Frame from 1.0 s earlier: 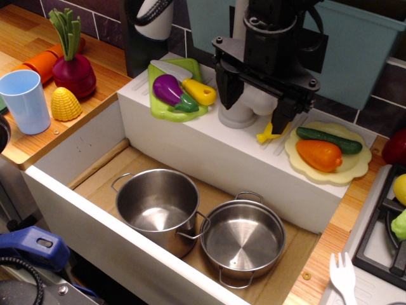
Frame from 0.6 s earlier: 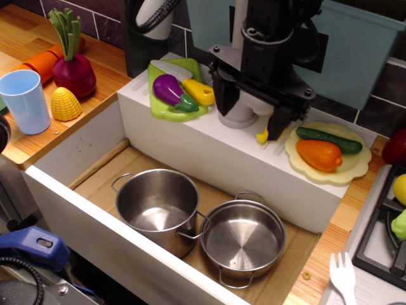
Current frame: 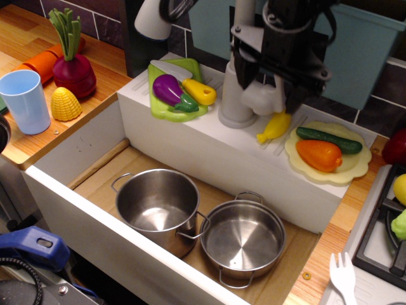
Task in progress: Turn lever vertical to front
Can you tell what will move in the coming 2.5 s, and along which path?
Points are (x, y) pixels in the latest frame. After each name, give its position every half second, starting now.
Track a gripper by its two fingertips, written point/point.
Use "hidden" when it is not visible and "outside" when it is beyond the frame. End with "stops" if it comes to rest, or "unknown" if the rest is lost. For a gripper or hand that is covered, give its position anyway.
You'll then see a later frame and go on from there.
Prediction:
black robot gripper: (244, 89)/(289, 114) (250, 72)/(289, 94) (263, 74)/(291, 90) (265, 85)/(283, 95) (250, 112)/(266, 116) (243, 135)/(257, 139)

